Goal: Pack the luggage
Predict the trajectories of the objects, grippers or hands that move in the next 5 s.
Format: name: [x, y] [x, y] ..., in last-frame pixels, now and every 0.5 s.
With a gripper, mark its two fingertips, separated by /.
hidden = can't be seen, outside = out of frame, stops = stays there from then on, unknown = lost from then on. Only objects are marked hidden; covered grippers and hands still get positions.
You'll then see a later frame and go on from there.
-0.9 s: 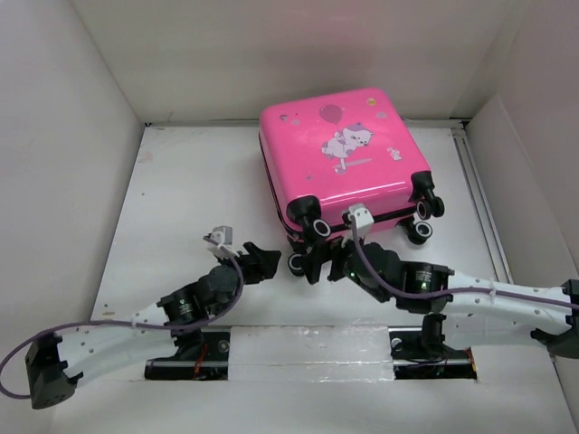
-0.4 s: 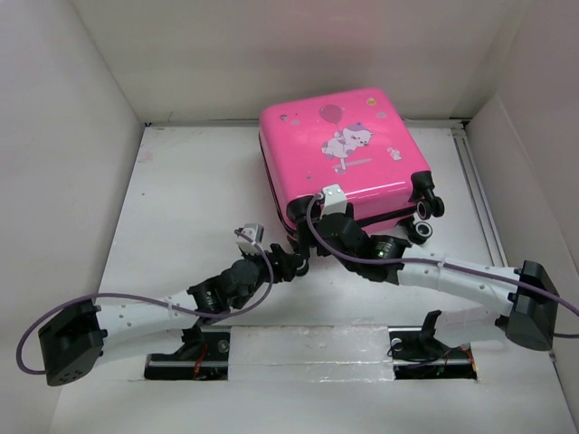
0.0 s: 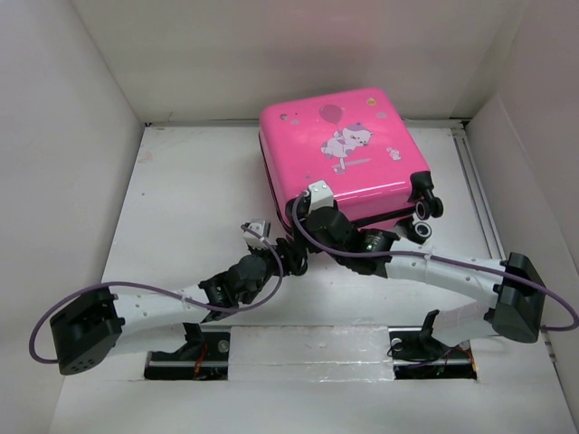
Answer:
robot's left gripper: [286, 245]/[303, 247] [288, 233]/[300, 233] [297, 233]/[303, 233] [297, 231]/[305, 232] [298, 229]/[301, 229] [268, 228]/[271, 227] [274, 232]/[288, 232] [274, 232]/[291, 232] [280, 224]/[294, 226] [293, 223]/[296, 224] [273, 210]/[276, 210]
robot's right gripper: [296, 234]/[319, 224] [297, 237]/[319, 226] [298, 238]/[319, 227] [298, 240]/[319, 228] [302, 242]/[322, 231] [302, 235]/[310, 231] [279, 234]/[304, 219] [286, 224]/[304, 217] [293, 226]/[309, 219] [296, 225]/[312, 219] [300, 231]/[316, 224]

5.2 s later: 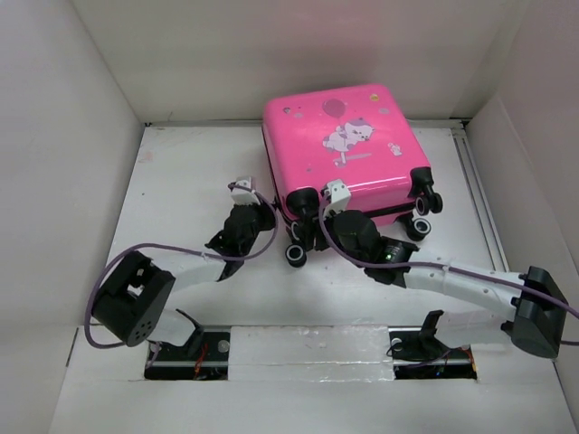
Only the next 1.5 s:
pink wheeled suitcase: [345, 162] [336, 165] [319, 174] [310, 178]
robot's left gripper: [269, 203]/[272, 203] [203, 190]/[223, 170] [183, 184]/[203, 171] [205, 202]/[227, 196]
robot's right gripper: [295, 231]/[310, 224] [276, 235]/[293, 226] [235, 281]/[258, 255] [328, 255]/[351, 233]

